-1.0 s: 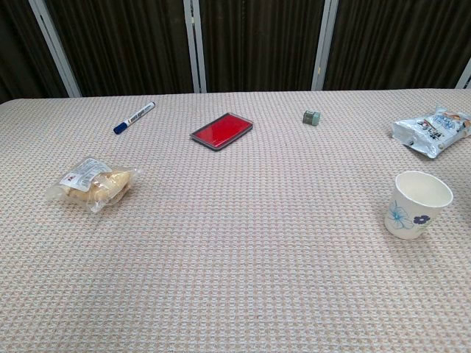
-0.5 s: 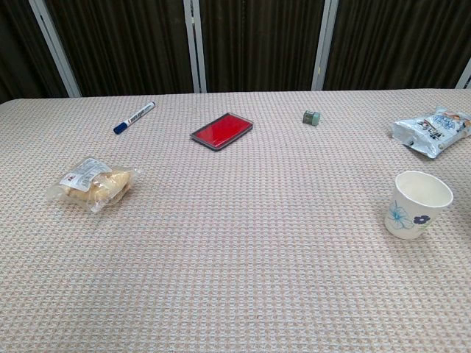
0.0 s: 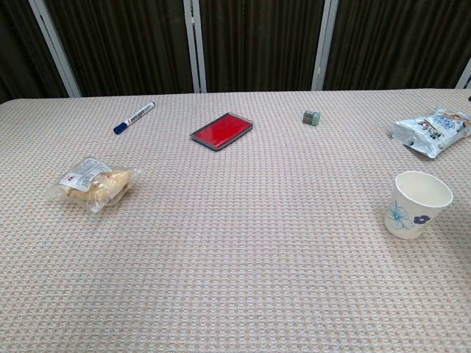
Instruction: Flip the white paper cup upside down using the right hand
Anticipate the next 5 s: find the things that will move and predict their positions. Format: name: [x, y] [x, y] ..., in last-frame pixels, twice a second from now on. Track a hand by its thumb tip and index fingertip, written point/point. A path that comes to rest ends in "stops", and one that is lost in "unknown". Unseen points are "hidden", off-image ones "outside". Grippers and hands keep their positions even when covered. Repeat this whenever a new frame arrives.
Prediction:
white paper cup with flower print: [415, 205] [415, 205] [414, 206] [413, 207] [388, 188] [343, 182] [359, 189] [381, 191] [391, 192] [391, 192] [386, 191]
right robot hand: outside [467, 215]/[425, 140] [440, 218]/[409, 160] [420, 217]/[404, 176] [394, 190]/[386, 158] [347, 186]/[343, 154] [368, 196]/[366, 163] [386, 201]/[383, 153] [380, 205]/[372, 159] [372, 207]/[366, 170] [367, 203]/[365, 173]

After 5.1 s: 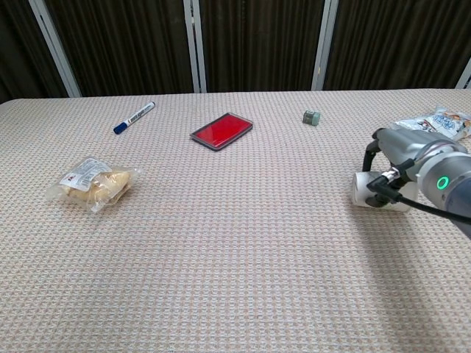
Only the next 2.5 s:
white paper cup with flower print: [385, 190] [350, 157] [353, 174] [361, 187] [369, 189] [369, 189]
right robot hand: [366, 201]/[365, 174] [331, 157]/[341, 131] [338, 169]/[352, 148] [356, 186]/[372, 159] [399, 185]/[407, 145] [436, 174]/[440, 122]

